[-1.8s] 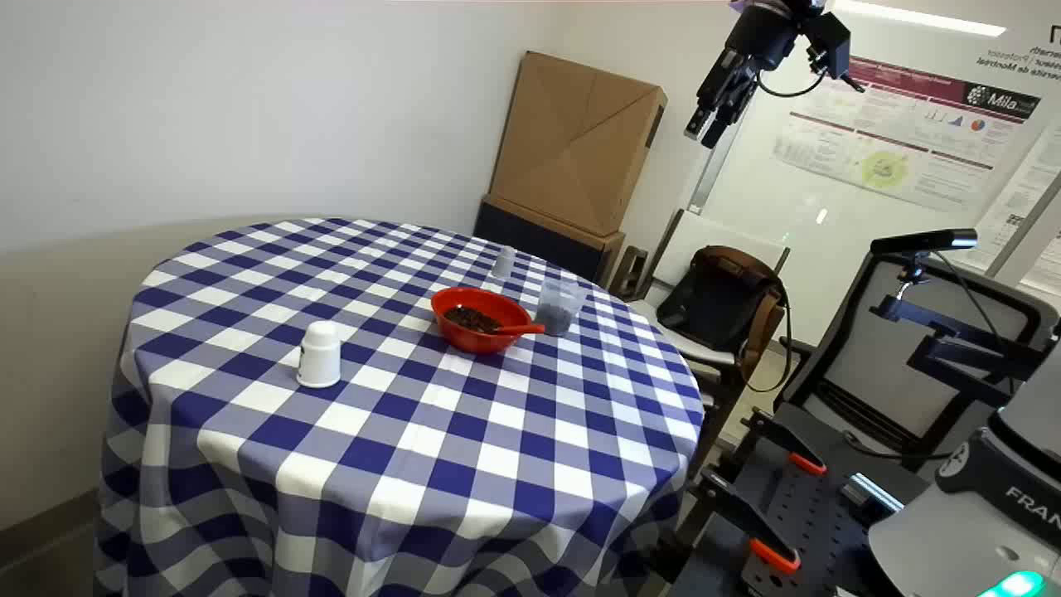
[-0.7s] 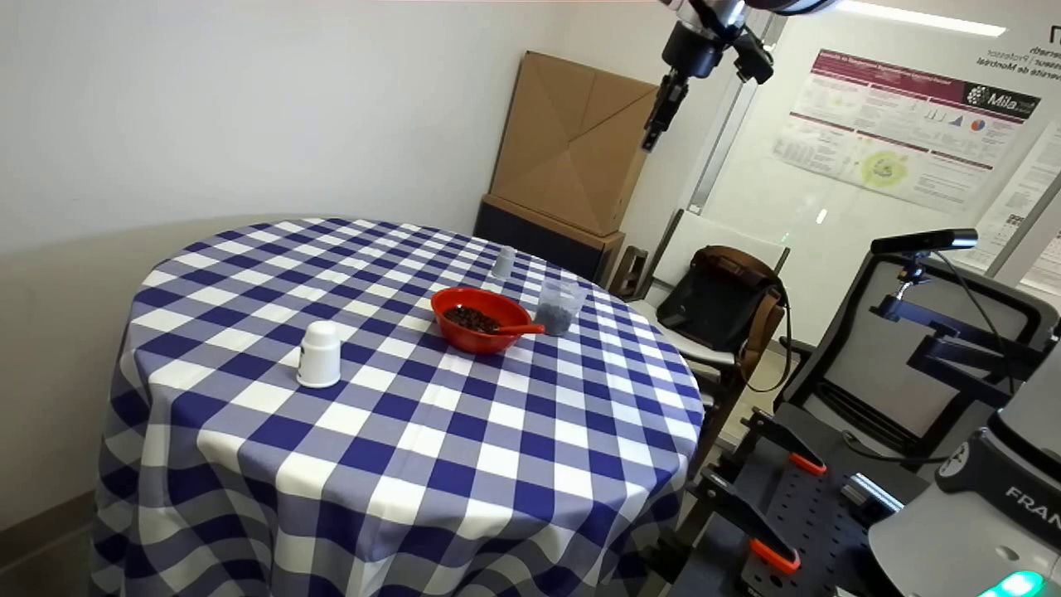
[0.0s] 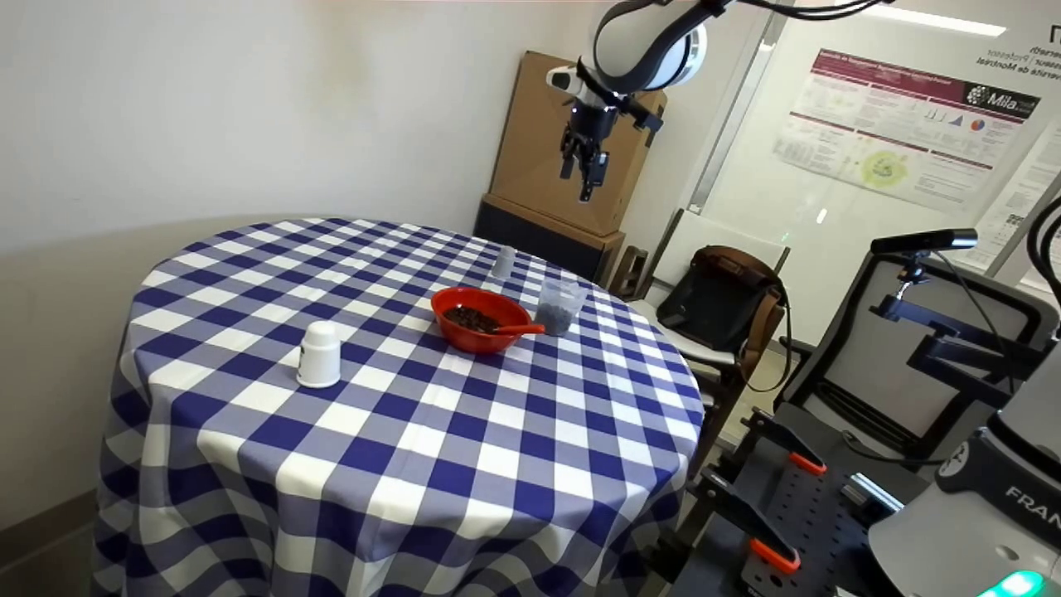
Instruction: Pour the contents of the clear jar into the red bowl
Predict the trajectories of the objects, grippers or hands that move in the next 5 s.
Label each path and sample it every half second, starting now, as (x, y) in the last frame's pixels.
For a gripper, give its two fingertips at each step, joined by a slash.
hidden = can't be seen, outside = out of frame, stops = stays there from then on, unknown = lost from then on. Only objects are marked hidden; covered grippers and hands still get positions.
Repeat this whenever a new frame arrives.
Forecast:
clear plastic jar: (559, 307) (559, 307) (559, 307) (559, 307) (559, 307) (559, 307) (559, 307) (557, 306) (543, 295) (520, 277) (502, 261)
gripper: (565, 177)/(582, 200) (567, 213)/(593, 231) (579, 239)/(609, 254) (581, 261)/(614, 274) (576, 274)/(611, 287) (569, 281)/(605, 295) (571, 291)/(589, 298) (574, 293)/(584, 297) (560, 284)/(570, 289) (536, 257)/(547, 263) (512, 234)/(522, 242)

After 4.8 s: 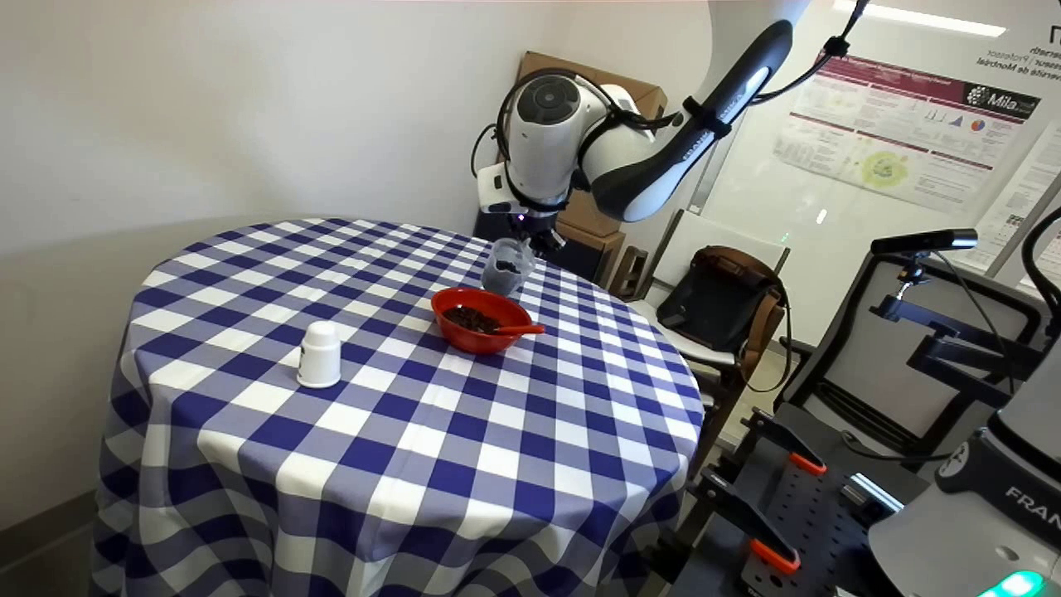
clear plastic jar: (507, 267) (493, 253) (479, 239) (483, 227) (491, 217) (491, 210) (489, 204) (490, 203) stops
gripper: (522, 245)/(533, 253) (499, 210)/(510, 221) (501, 200)/(512, 210) (503, 192)/(515, 202) (511, 181)/(523, 191) (514, 174)/(525, 183) (514, 167)/(525, 177) stops

